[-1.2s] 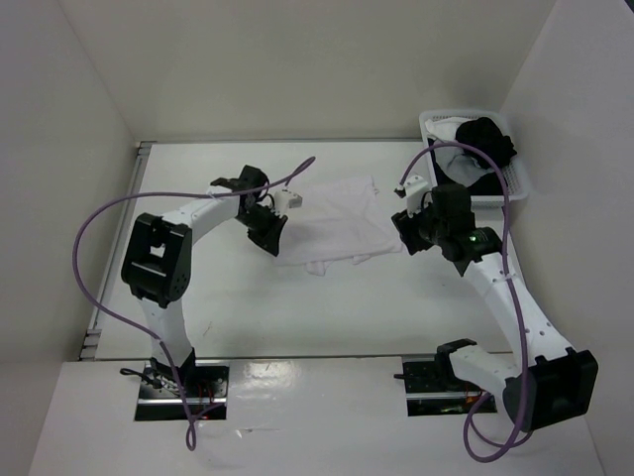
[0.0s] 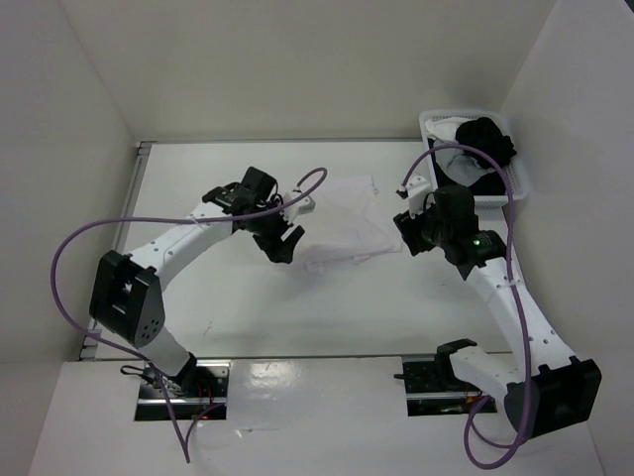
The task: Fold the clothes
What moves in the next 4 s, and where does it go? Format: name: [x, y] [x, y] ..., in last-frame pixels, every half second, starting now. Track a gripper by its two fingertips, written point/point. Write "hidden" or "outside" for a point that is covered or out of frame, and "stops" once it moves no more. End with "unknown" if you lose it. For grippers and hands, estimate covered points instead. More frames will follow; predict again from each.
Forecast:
white garment: [335, 225] [335, 225] [332, 230] [328, 241] stops
robot's left gripper: [279, 243]/[291, 261] [288, 246]/[302, 261] [296, 270]/[305, 287] [290, 307]/[293, 325] [282, 283]/[288, 300] [240, 221]/[260, 230] [241, 221]/[260, 227] [240, 216]/[259, 221] [245, 213]/[260, 217]
robot's right gripper: [403, 237]/[421, 225] [404, 237]/[421, 225] [405, 236]/[422, 225] [405, 236]/[423, 224] [402, 233]/[419, 221] [380, 200]/[392, 193] [367, 193]/[377, 185] [358, 184]/[367, 177] [354, 188]/[363, 182]

